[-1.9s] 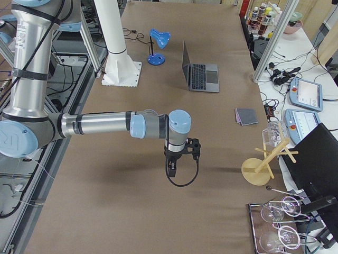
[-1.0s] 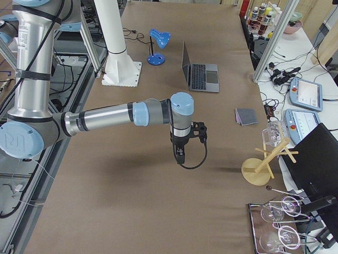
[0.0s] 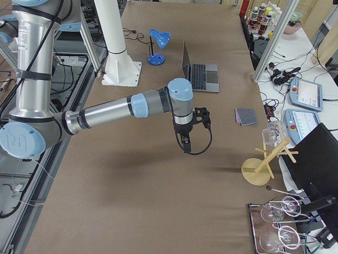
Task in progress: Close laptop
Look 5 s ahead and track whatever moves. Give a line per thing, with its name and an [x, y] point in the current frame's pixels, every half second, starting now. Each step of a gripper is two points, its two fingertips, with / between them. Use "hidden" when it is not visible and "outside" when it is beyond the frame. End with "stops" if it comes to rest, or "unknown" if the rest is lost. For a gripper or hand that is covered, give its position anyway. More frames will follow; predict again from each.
robot's left gripper: outside outside outside/[194, 2] [191, 15]/[188, 15] [182, 29]/[181, 28] [175, 41]/[175, 41] [173, 46]/[173, 46] [173, 46]/[173, 46] [175, 47]/[175, 47] [180, 45]/[180, 45] [186, 43]/[186, 43]
robot's right gripper: [183, 135]/[187, 151] [183, 129]/[187, 146] [186, 110]/[188, 126] [184, 94]/[184, 108] [176, 92]/[176, 94] [171, 85]/[171, 85] [169, 76]/[169, 76] [173, 69]/[173, 69] [176, 68]/[176, 68] [180, 68]/[180, 68] [184, 67]/[184, 67]

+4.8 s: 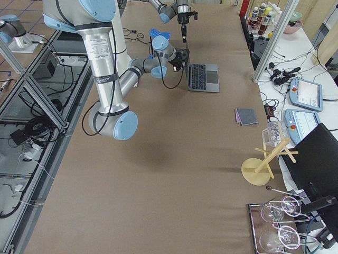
grey laptop: [200, 72] [201, 72] [202, 72] [203, 72] [204, 73] [204, 74] [204, 75] stops
robot's left gripper: [185, 44]/[185, 44] [190, 44]/[190, 44] [194, 45]/[194, 45] [201, 49]/[201, 49] [208, 52]/[208, 52] [213, 55]/[213, 55] [213, 60]/[213, 60] [212, 61]/[212, 61] [208, 52]/[208, 52] [204, 27]/[203, 29] [204, 6]/[201, 12]
robot's right gripper: [182, 67]/[182, 67] [189, 67]/[189, 67] [199, 69]/[199, 69] [206, 74]/[206, 74] [208, 76]/[208, 76] [210, 81]/[210, 81] [212, 87]/[212, 87] [212, 86]/[212, 86] [212, 93]/[211, 94] [213, 111]/[213, 119] [205, 143]/[208, 158]

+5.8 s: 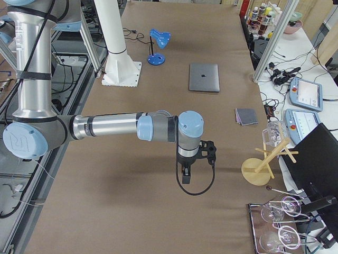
robot's left gripper: outside/[190, 1] outside outside outside outside stops
robot's right gripper: [184, 162]/[185, 181] [174, 167]/[173, 187] [174, 167]/[173, 186] [173, 167]/[173, 186] [172, 167]/[172, 186] [172, 167]/[171, 186] [170, 168]/[169, 187] stops

